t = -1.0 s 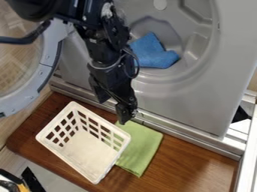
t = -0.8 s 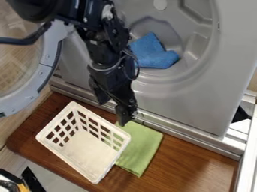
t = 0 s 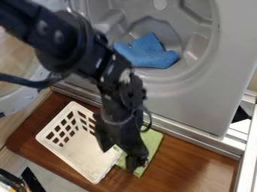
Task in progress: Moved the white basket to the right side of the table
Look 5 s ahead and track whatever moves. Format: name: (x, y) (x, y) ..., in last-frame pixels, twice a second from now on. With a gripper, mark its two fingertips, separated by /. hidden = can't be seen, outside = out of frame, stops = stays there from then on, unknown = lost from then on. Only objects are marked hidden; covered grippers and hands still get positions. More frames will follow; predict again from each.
white plastic basket: (84, 142) (84, 142) (84, 142) (87, 145) (94, 141) (109, 132) (143, 134) (165, 151) (173, 157) (175, 157) (177, 157)
black robot gripper: (104, 152)/(130, 174) (100, 157)/(125, 179) (104, 162)/(126, 181) (110, 167)/(120, 176) (116, 162)/(122, 169) (127, 149)/(134, 157) (158, 154)/(165, 164) (182, 176)/(187, 187) (193, 185)/(199, 190) (191, 174)/(207, 190) (188, 163)/(215, 190)

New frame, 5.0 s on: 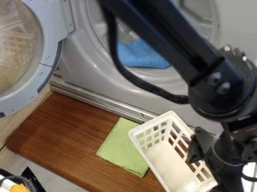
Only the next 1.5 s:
black robot gripper: (188, 163)/(215, 190) (193, 148)/(215, 187) (186, 130)/(207, 166) (183, 122)/(204, 158)

